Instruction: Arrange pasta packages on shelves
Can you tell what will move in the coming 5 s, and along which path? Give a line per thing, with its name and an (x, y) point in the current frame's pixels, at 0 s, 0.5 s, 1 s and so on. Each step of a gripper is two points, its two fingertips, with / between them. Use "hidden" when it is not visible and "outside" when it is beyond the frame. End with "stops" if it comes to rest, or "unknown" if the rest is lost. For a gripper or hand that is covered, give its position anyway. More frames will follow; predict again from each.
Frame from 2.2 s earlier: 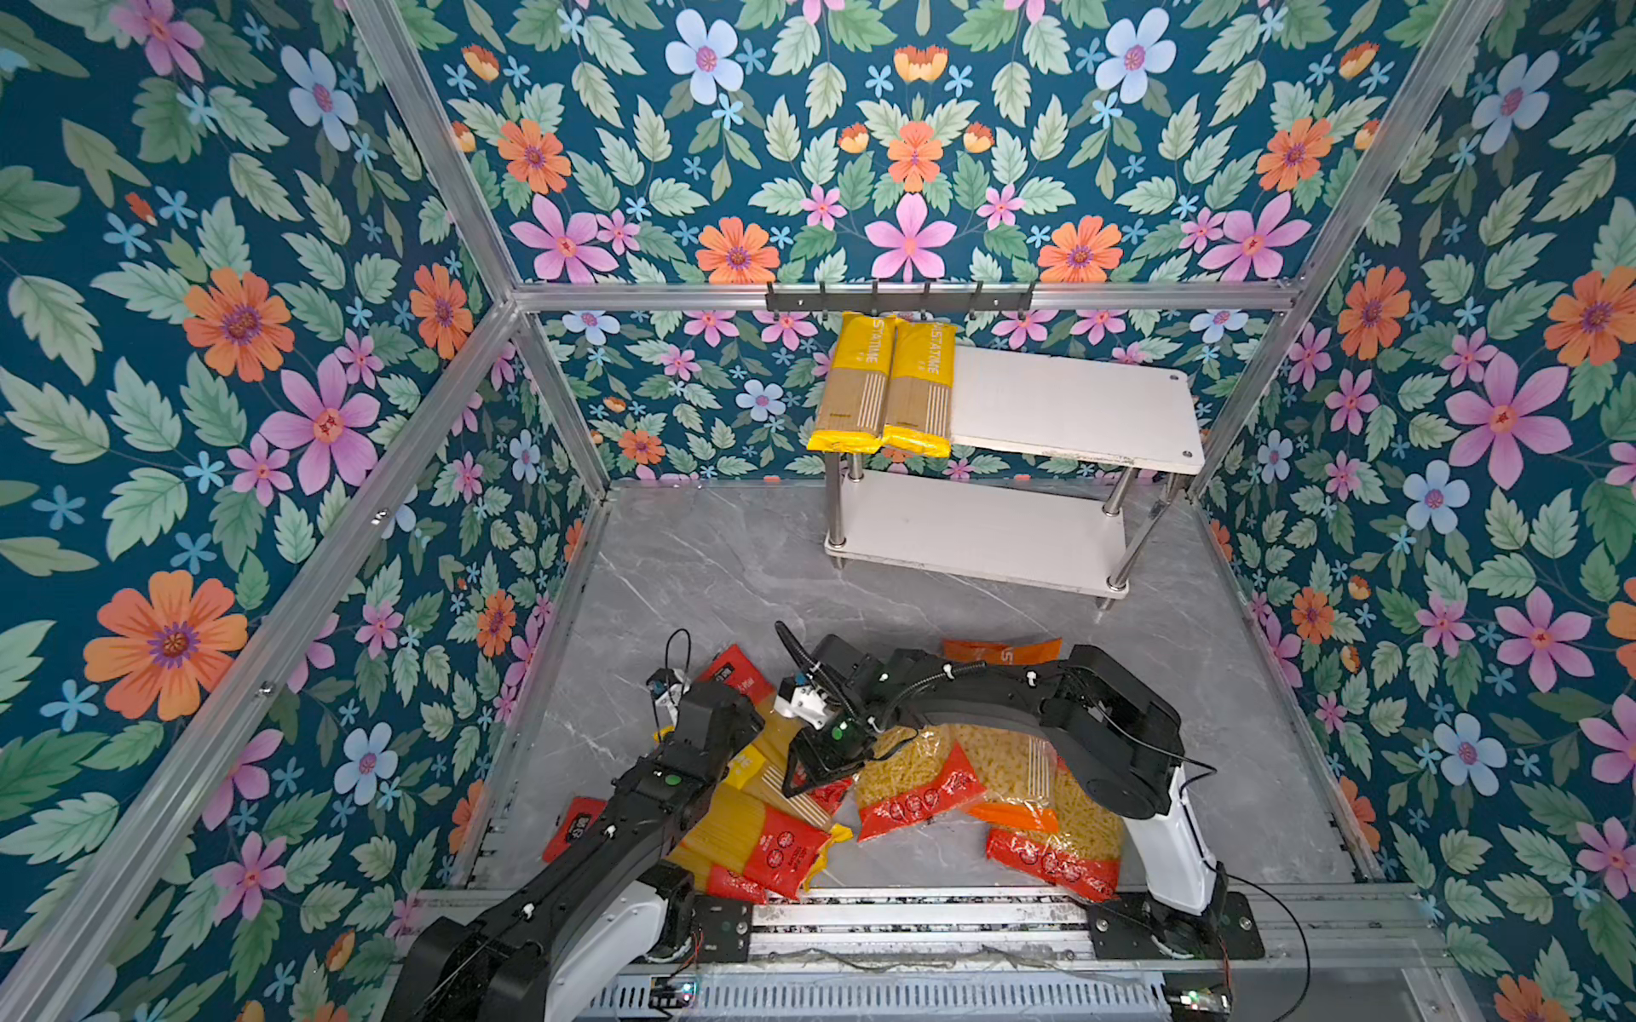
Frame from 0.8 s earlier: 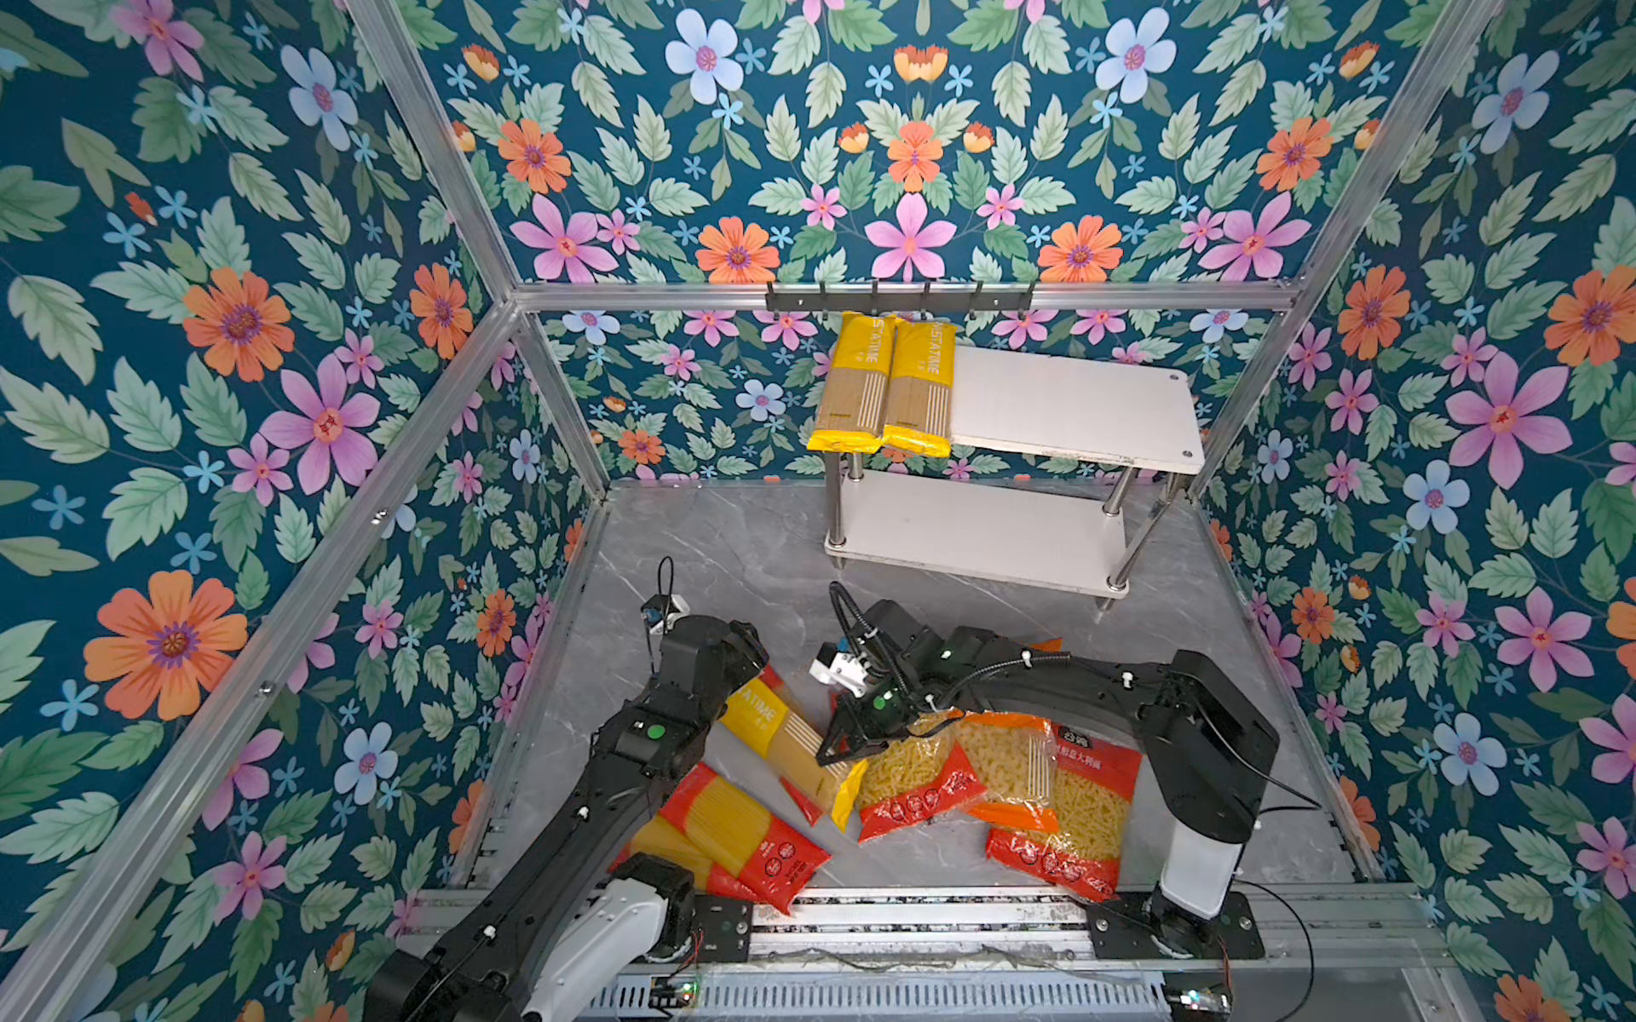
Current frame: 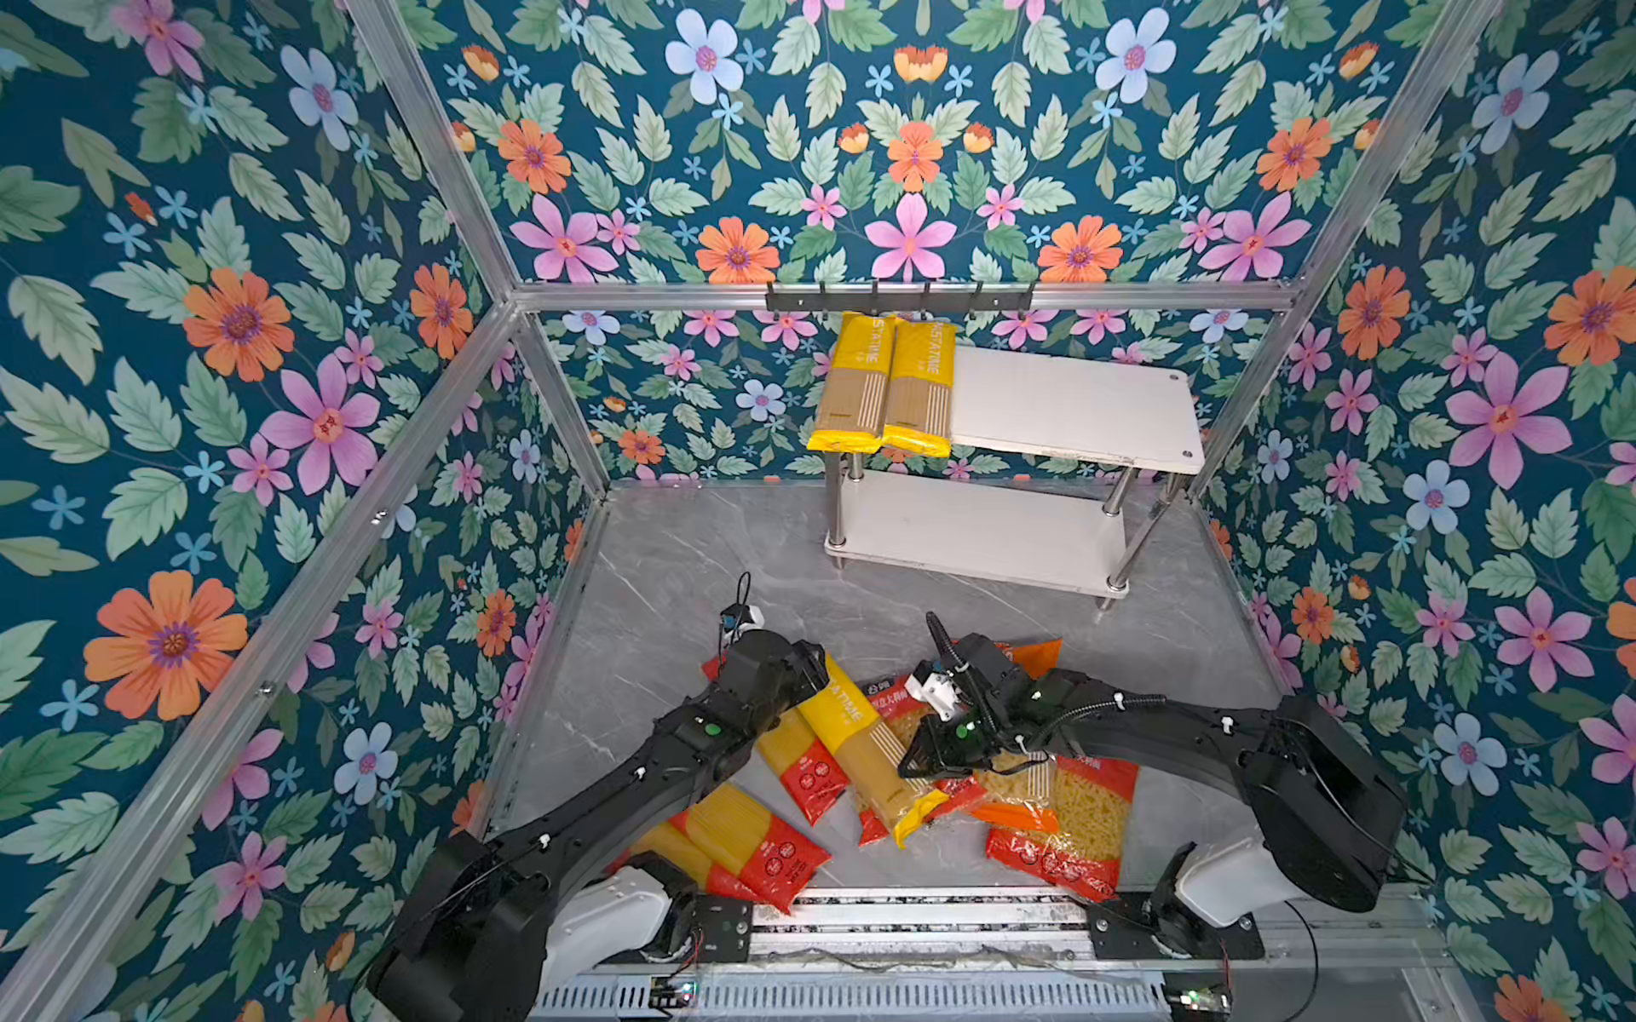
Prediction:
yellow spaghetti pack: (867, 746) (865, 740) (878, 722) (913, 687) (916, 616) (903, 586) (900, 568) (904, 571) (913, 557) (923, 539) (932, 517)
robot's left gripper: (788, 670)/(822, 652) (795, 653)/(829, 635) (802, 607)/(838, 592) (826, 609)/(856, 596) (846, 604)/(867, 593) (866, 578)/(880, 571) (889, 549)/(894, 548) (892, 550)/(895, 549) (902, 536)/(905, 535) (921, 516)/(924, 516) (926, 494)/(929, 494)
robot's right gripper: (900, 774)/(908, 774) (892, 773)/(894, 774) (909, 738)/(910, 738) (940, 705)/(941, 705) (944, 653)/(944, 654) (939, 624)/(939, 624) (933, 627)/(933, 627) (933, 638)/(934, 639) (945, 655)/(952, 657) (939, 641)/(945, 641) (942, 621)/(943, 621)

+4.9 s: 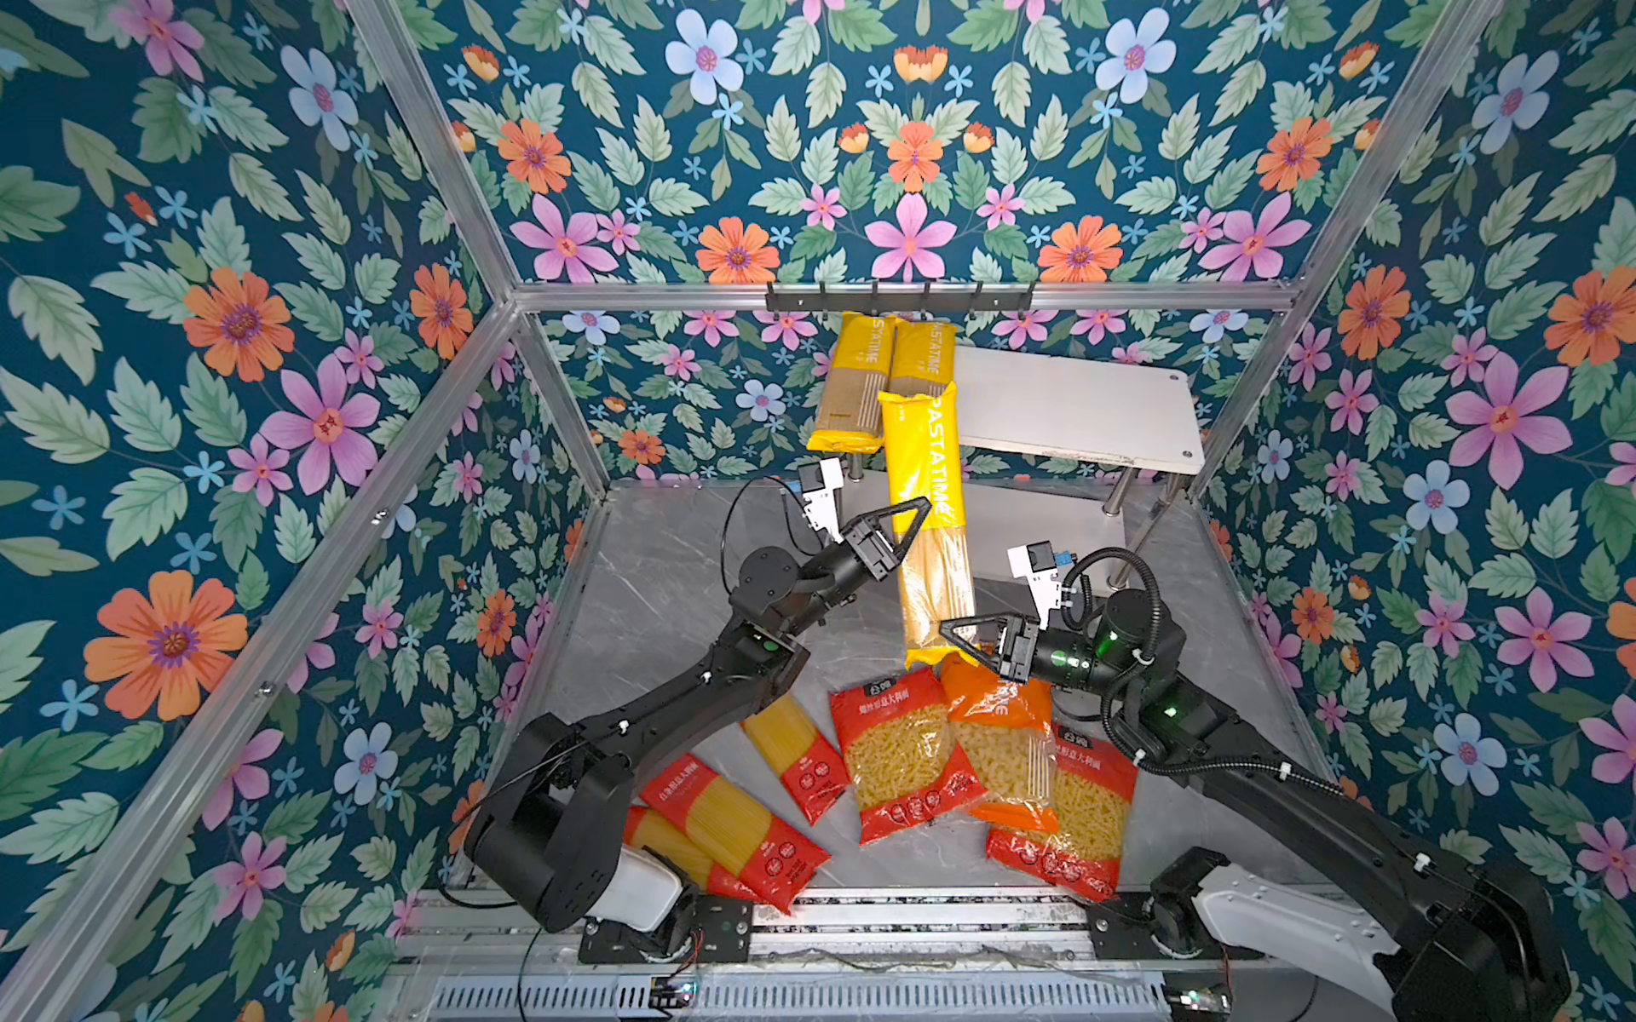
yellow spaghetti pack: (930, 524) (970, 469) (1033, 399) (995, 404) (989, 397) stops
robot's left gripper: (924, 501)/(927, 500) (926, 476)/(943, 473) (872, 490)/(904, 487) (844, 537)/(879, 531) (849, 539)/(883, 532) (857, 544)/(890, 537) (857, 548)/(891, 542) (864, 554)/(898, 552) (863, 563)/(897, 562) stops
robot's right gripper: (941, 627)/(942, 627) (984, 557)/(984, 559) (1028, 455)/(1028, 460) (1000, 446)/(1000, 452) (993, 440)/(992, 446) (1000, 451)/(999, 474) (1003, 463)/(1003, 468) (1006, 477)/(1008, 489) (986, 455)/(991, 470) (976, 456)/(976, 459) (974, 458)/(982, 482)

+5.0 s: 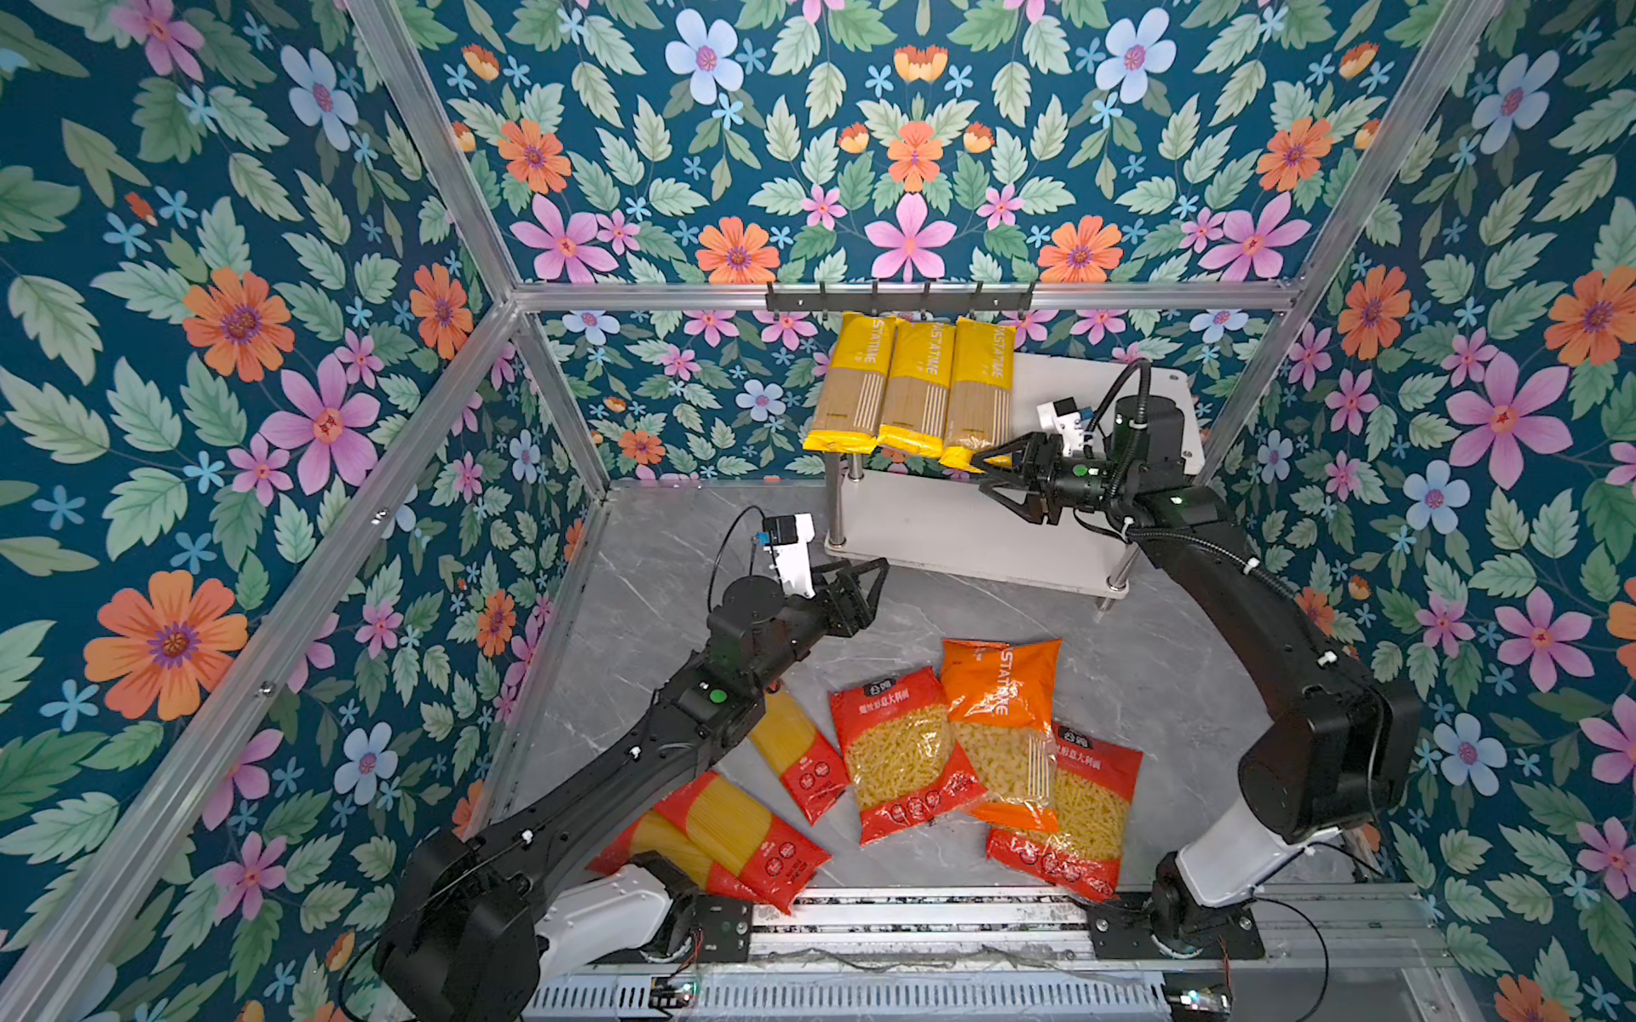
red spaghetti pack: (782, 733) (782, 733) (782, 733) (781, 732) (780, 731) (780, 731) (780, 731) (780, 731) (778, 729) (791, 720) (855, 713)
robot's left gripper: (852, 564)/(886, 564) (810, 595)/(848, 589) (731, 701)/(769, 679) (720, 729)/(755, 703) (727, 711)/(760, 684) (744, 660)/(777, 638) (802, 637)/(837, 623) (756, 697)/(792, 677) (742, 734)/(772, 711) (757, 720)/(772, 708) (766, 669)/(793, 651)
robot's right gripper: (974, 458)/(982, 482) (937, 567)/(955, 585) (812, 716)/(840, 715) (799, 733)/(829, 731) (803, 734)/(810, 734) (823, 695)/(823, 695) (895, 686)/(895, 686) (842, 709)/(852, 712) (804, 742)/(832, 743) (799, 751)/(804, 752) (862, 709)/(864, 710)

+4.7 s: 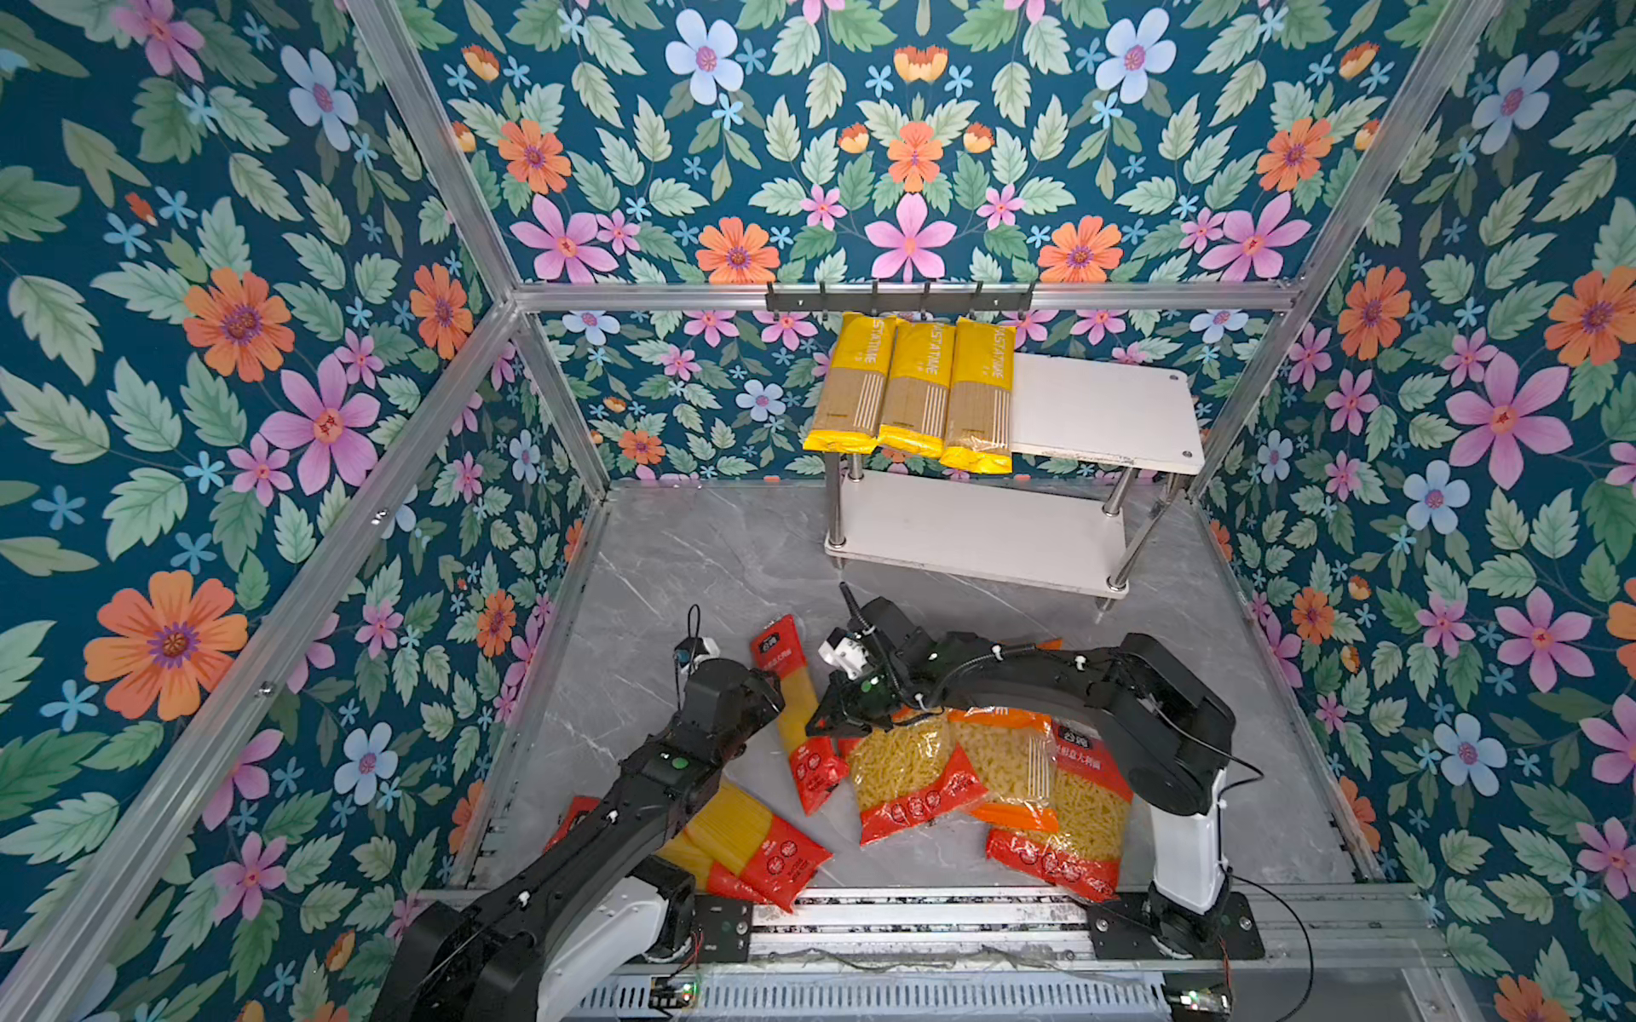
red spaghetti pack: (803, 713) (895, 714) (892, 726) (894, 724) (899, 707) (899, 666) (907, 624) (942, 597) (952, 586) (943, 585) (944, 571)
robot's left gripper: (753, 694)/(776, 677) (805, 666)/(832, 652) (850, 691)/(867, 683) (867, 688)/(878, 683) (865, 658)/(880, 653) (841, 627)/(865, 618) (854, 584)/(885, 586) (889, 575)/(918, 589) (905, 564)/(928, 588) (933, 567)/(946, 590) (947, 574)/(950, 579)
robot's right gripper: (809, 729)/(812, 730) (909, 743)/(912, 744) (909, 754)/(924, 760) (903, 751)/(912, 757) (906, 736)/(909, 737) (900, 692)/(902, 692) (918, 667)/(920, 665) (952, 647)/(954, 645) (963, 632)/(964, 631) (952, 635)/(953, 634) (950, 634)/(951, 632)

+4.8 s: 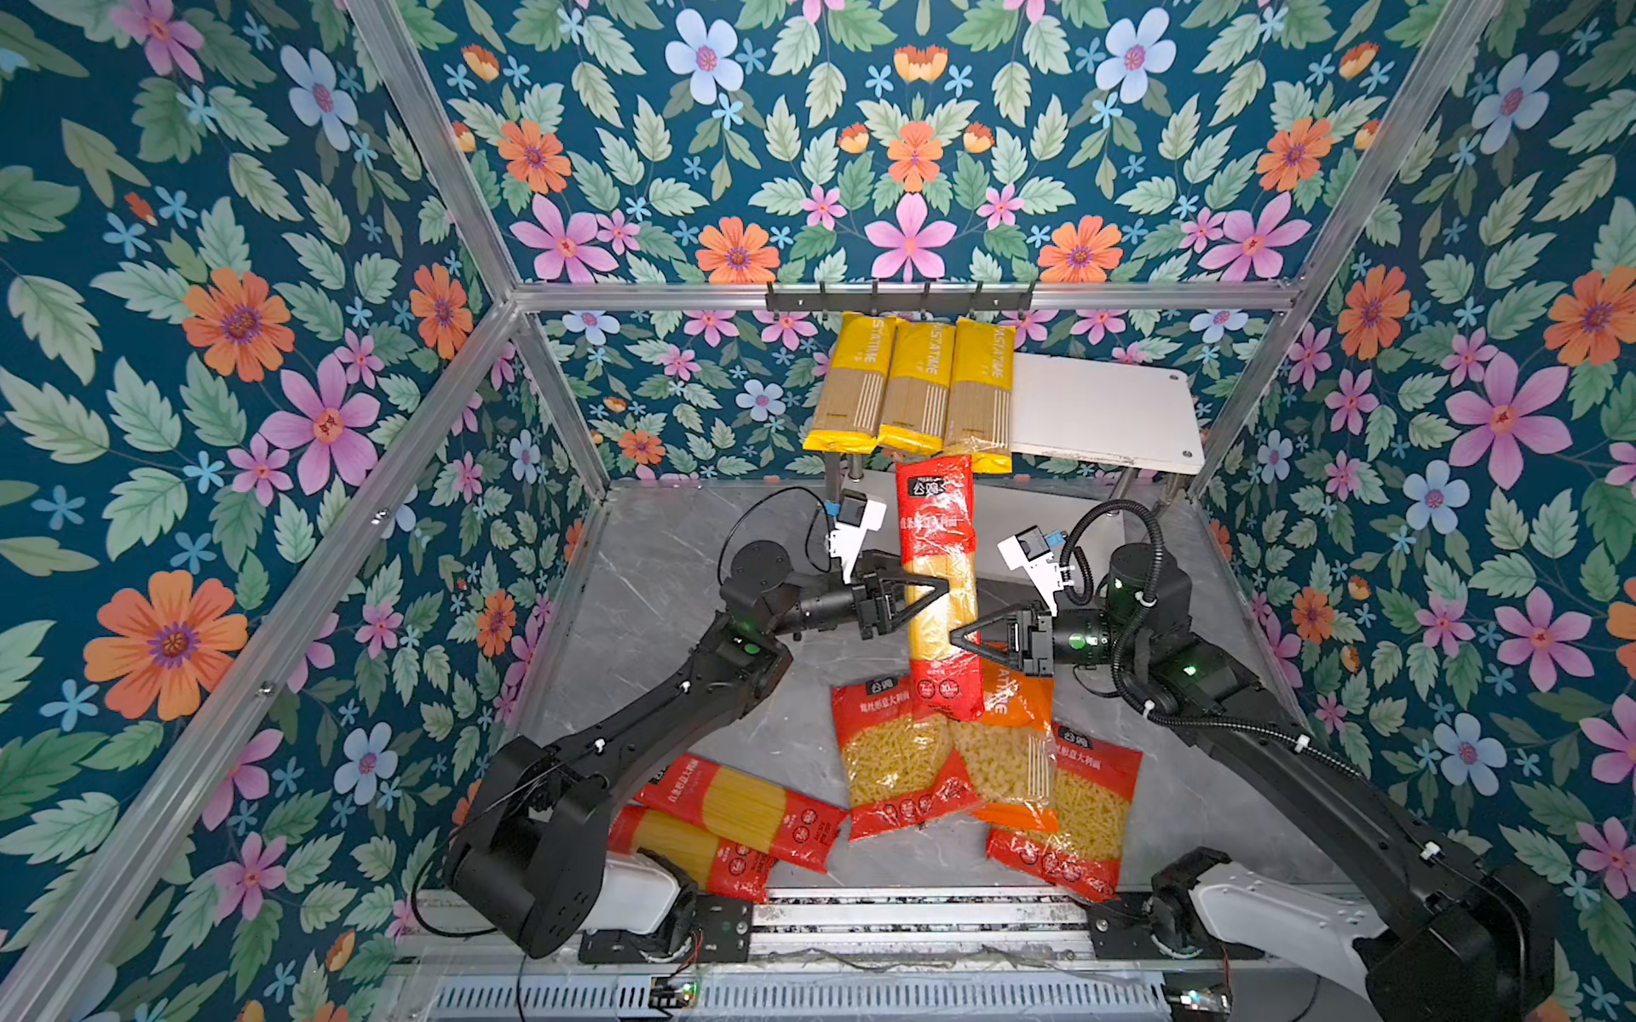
red spaghetti pack: (941, 585) (948, 555) (959, 526) (976, 504) (1018, 452) (1045, 422) (1056, 411) (1052, 403) stops
robot's left gripper: (941, 571)/(948, 584) (951, 569)/(955, 576) (962, 514)/(968, 517) (974, 490)/(979, 492) (968, 469)/(987, 477) (920, 476)/(942, 481) (877, 525)/(906, 533) (878, 529)/(908, 536) stops
robot's right gripper: (950, 636)/(951, 635) (948, 632)/(950, 629) (952, 642)/(957, 637) (968, 611)/(970, 610) (996, 566)/(996, 566) (1062, 461)/(1061, 467) (1045, 456)/(1044, 466) (1043, 446)/(1041, 465) (1060, 461)/(1062, 486) (1060, 455)/(1062, 466) (1045, 452)/(1045, 456)

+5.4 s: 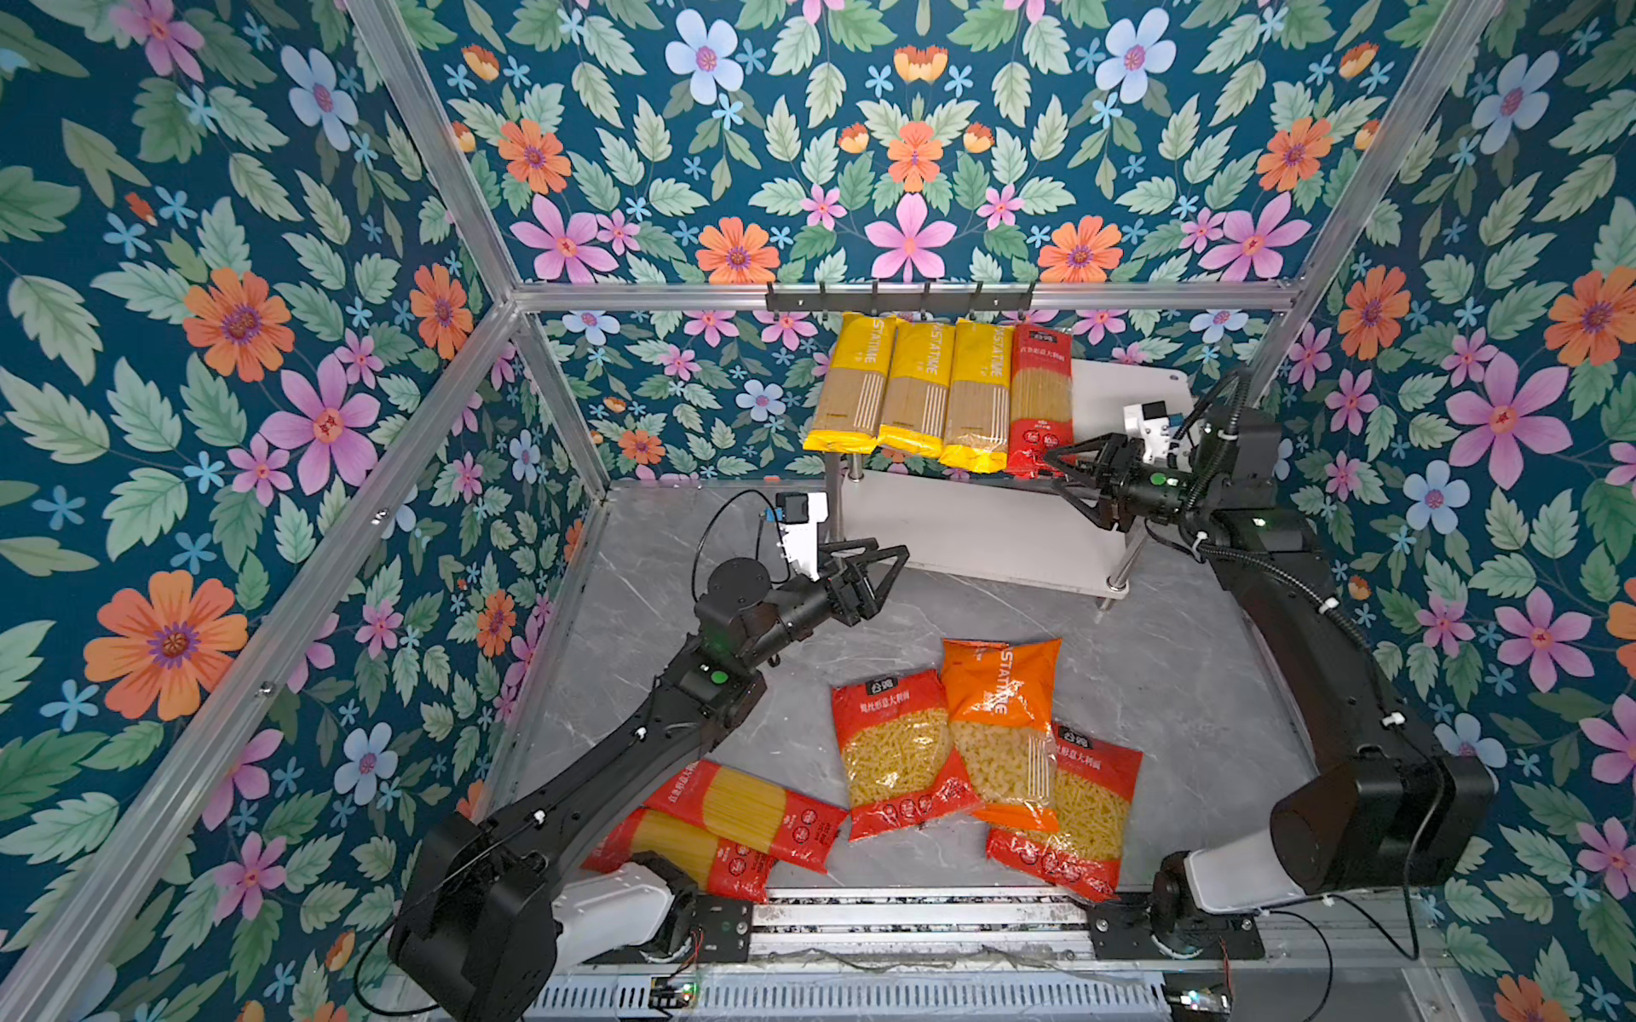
red spaghetti pack: (744, 810) (744, 810) (744, 810) (744, 804) (742, 773) (762, 734) (766, 725) (764, 727) (785, 705) (827, 661) (854, 606)
robot's left gripper: (878, 542)/(906, 551) (837, 571)/(872, 573) (731, 667)/(772, 649) (672, 676)/(714, 649) (659, 652)/(701, 624) (691, 674)/(730, 649) (705, 735)/(735, 710) (726, 730)/(739, 717) (716, 676)/(742, 655) (746, 633)/(778, 614) (807, 581)/(827, 575)
robot's right gripper: (1049, 454)/(1055, 480) (1014, 549)/(1028, 569) (840, 730)/(863, 724) (775, 819)/(812, 785) (776, 794)/(804, 762) (804, 746)/(840, 728) (796, 732)/(824, 730) (785, 741)/(797, 741) (797, 711)/(800, 711) (839, 678)/(841, 678) (879, 633)/(881, 633)

